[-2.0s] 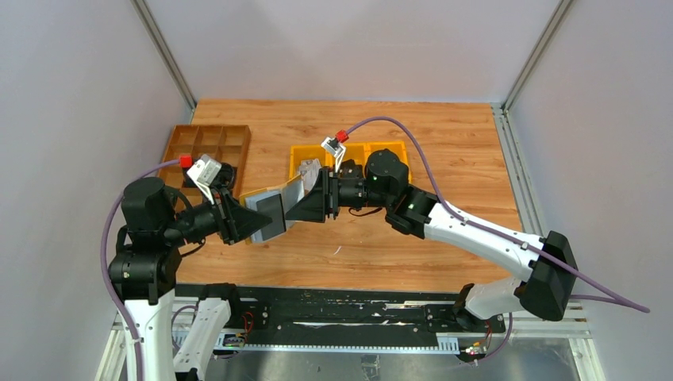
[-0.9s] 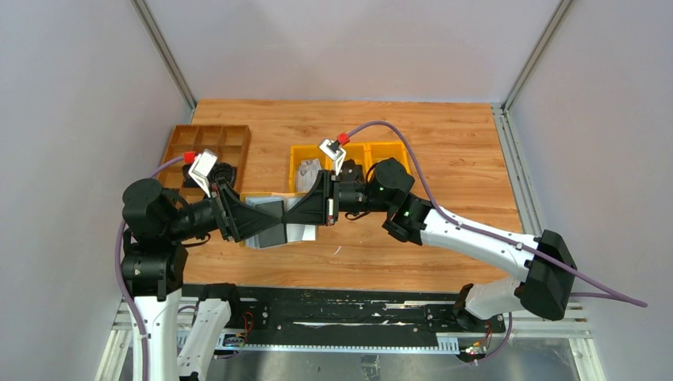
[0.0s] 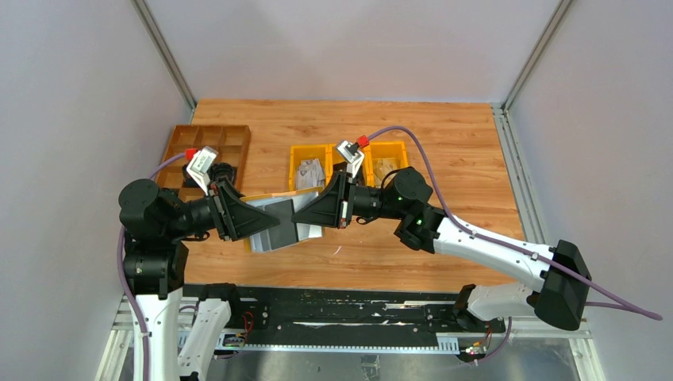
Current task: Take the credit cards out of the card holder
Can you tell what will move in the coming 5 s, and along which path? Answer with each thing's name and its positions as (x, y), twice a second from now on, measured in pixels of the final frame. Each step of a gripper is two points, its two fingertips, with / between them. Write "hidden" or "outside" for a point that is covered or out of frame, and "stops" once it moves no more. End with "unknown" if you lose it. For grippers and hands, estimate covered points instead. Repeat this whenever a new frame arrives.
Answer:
yellow card holder with grey sleeves: (283, 220) (284, 219) (283, 216) (286, 215) (288, 212) (289, 213) (290, 214) (288, 212) (284, 211) (276, 206) (270, 207)
black credit card: (280, 224) (281, 222) (281, 220) (283, 219) (283, 216) (284, 217) (286, 217) (288, 215) (293, 208) (325, 182) (345, 167)
robot's left gripper: (279, 216)/(279, 220) (279, 217)/(279, 219) (278, 214)/(279, 216) (277, 217)/(278, 222) (278, 216)/(279, 218) (278, 217)/(278, 219) (279, 217)/(279, 219) (276, 216)/(278, 218) (275, 214)/(276, 215) (270, 206)/(273, 208) (259, 209)/(263, 211)
robot's right gripper: (292, 217)/(292, 217) (293, 216)/(293, 215) (290, 216)/(290, 216) (292, 215)/(292, 215) (292, 213)/(291, 213) (292, 213)/(292, 213) (297, 215)/(297, 215) (299, 213)/(299, 213) (292, 219)/(291, 218) (317, 195)/(317, 195) (346, 169)/(346, 169)

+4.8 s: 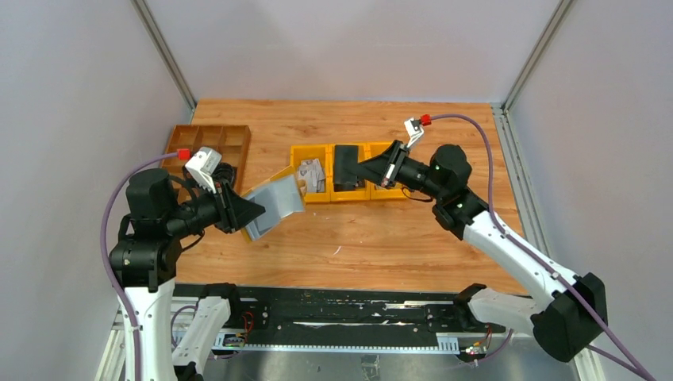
yellow card holder with grey sleeves: (271, 203) (267, 215) (269, 219) (269, 220) (270, 221) (273, 224) (274, 226) (275, 228) (281, 229) (285, 223) (282, 220)
robot's left gripper: (261, 206)/(265, 207) (259, 216)/(262, 218) (260, 220)/(264, 222) (260, 221)/(264, 223) (261, 222)/(264, 225) (263, 225)/(267, 228) (264, 226)/(267, 228) (263, 227)/(267, 229) (262, 226)/(270, 233) (264, 230)/(270, 236) (260, 224)/(268, 231)
robot's right gripper: (348, 169)/(348, 169) (341, 173)/(341, 173) (341, 162)/(341, 162) (350, 163)/(350, 163) (345, 166)/(357, 169) (306, 153)/(312, 149) (287, 220)/(290, 206) (283, 217)/(285, 214) (290, 217)/(290, 217) (293, 210)/(293, 210) (291, 209)/(291, 209)

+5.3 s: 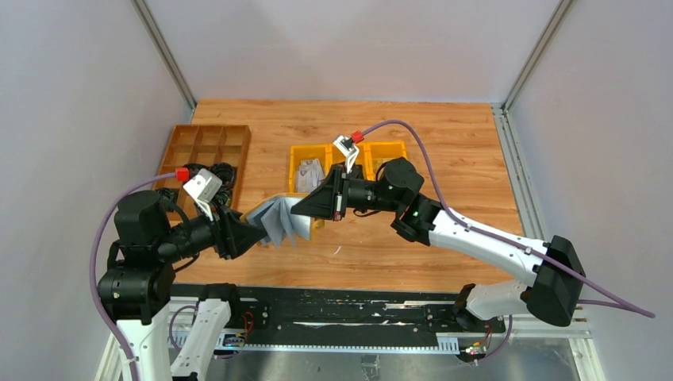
yellow card holder with grey sleeves: (279, 219) (277, 226) (254, 214) (261, 222) (270, 230) (280, 238) (281, 225) stops
robot's left gripper: (260, 222)/(268, 230) (262, 225)/(265, 227) (239, 214)/(242, 215) (237, 220)/(239, 221) (257, 231)/(258, 233) (261, 227)/(272, 248) (269, 238)/(270, 241) stops
robot's right gripper: (291, 210)/(291, 210) (289, 216)/(289, 216) (282, 213)/(293, 201) (266, 218)/(284, 194) (277, 220)/(281, 200) (290, 226)/(290, 226) (295, 217)/(294, 213) (308, 226)/(307, 220) (316, 233)/(313, 225) (314, 228)/(313, 223) (309, 229)/(309, 224)

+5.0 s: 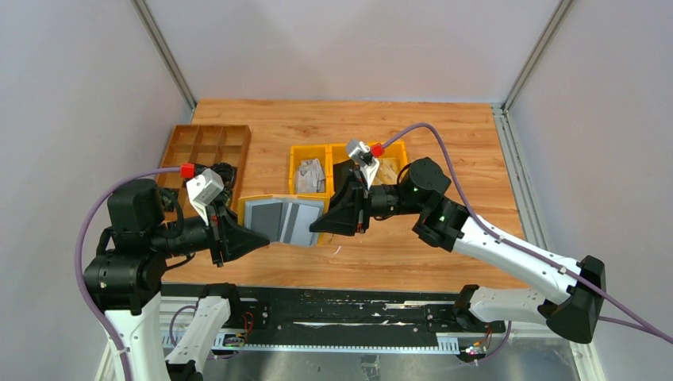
yellow card holder with grey sleeves: (282, 221) (283, 223) (282, 222) (282, 224) (283, 226) (282, 225) (278, 218) (268, 217) (262, 216) (276, 210) (276, 223)
silver credit card: hidden hidden hidden hidden hidden hidden hidden hidden hidden (272, 213) (267, 226)
robot's left gripper: (269, 236)/(270, 239) (270, 237)/(271, 240) (269, 237)/(270, 240) (269, 238)/(270, 241) (269, 239)/(270, 242) (269, 239)/(270, 242) (267, 234)/(268, 237) (257, 219)/(273, 244) stops
robot's right gripper: (309, 227)/(308, 222) (317, 237)/(314, 231) (315, 232)/(314, 229) (316, 236)/(315, 234) (317, 239)/(316, 236) (318, 238)/(317, 238) (309, 221)/(309, 215) (292, 225)/(292, 224) (275, 221)/(275, 221) (289, 218)/(289, 218) (302, 231)/(302, 231)

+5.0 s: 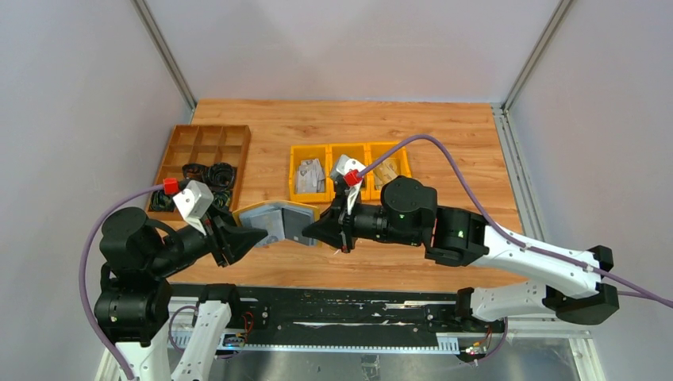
yellow card holder with grey sleeves: (277, 223) (276, 223) (280, 221) (267, 207) (264, 207) (273, 215) stops
silver credit card: (267, 226) (262, 225) (264, 223) (255, 209) (252, 207) (260, 215) (261, 215) (262, 214) (266, 215) (273, 216) (275, 215)
robot's left gripper: (260, 220)/(268, 231) (268, 226)/(274, 237) (272, 227)/(274, 232) (266, 214)/(269, 216) (255, 210)/(258, 211) (266, 216)/(268, 217) (265, 215)/(267, 217) (264, 214)/(267, 216) (271, 216)/(273, 220) stops
robot's right gripper: (303, 229)/(303, 229) (301, 229)/(301, 229) (306, 228)/(306, 228) (304, 219)/(309, 203) (297, 180)/(303, 175) (282, 199)/(283, 198) (307, 179)/(316, 168) (274, 228)/(281, 219) (273, 230)/(276, 225) (275, 229)/(276, 227) (279, 219)/(279, 218)

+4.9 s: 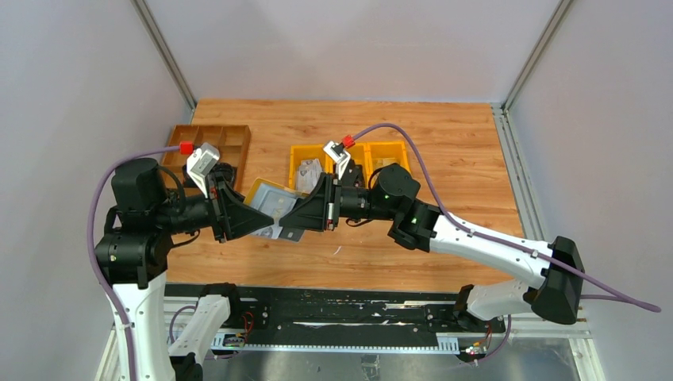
yellow card holder with grey sleeves: (277, 211) (279, 212) (281, 211) (279, 209) (279, 208) (278, 205) (274, 198) (262, 196) (263, 202) (264, 208) (265, 214)
silver credit card: (274, 215) (275, 215) (280, 216) (279, 215) (280, 214) (285, 212) (308, 201) (338, 181) (329, 179) (320, 178) (311, 177)
robot's left gripper: (273, 217)/(274, 220) (273, 217)/(275, 224) (274, 217)/(275, 221) (273, 217)/(274, 221) (273, 216)/(274, 219) (272, 214)/(273, 217) (272, 203)/(274, 207) (254, 207)/(258, 209) (258, 222)/(261, 225) stops
robot's right gripper: (279, 220)/(280, 218) (279, 218)/(279, 218) (284, 220)/(284, 220) (287, 221)/(287, 220) (282, 217)/(282, 216) (288, 220)/(288, 219) (315, 209)/(315, 209) (341, 183)/(341, 183) (309, 174)/(309, 174) (305, 177)/(305, 177) (298, 160)/(316, 157)

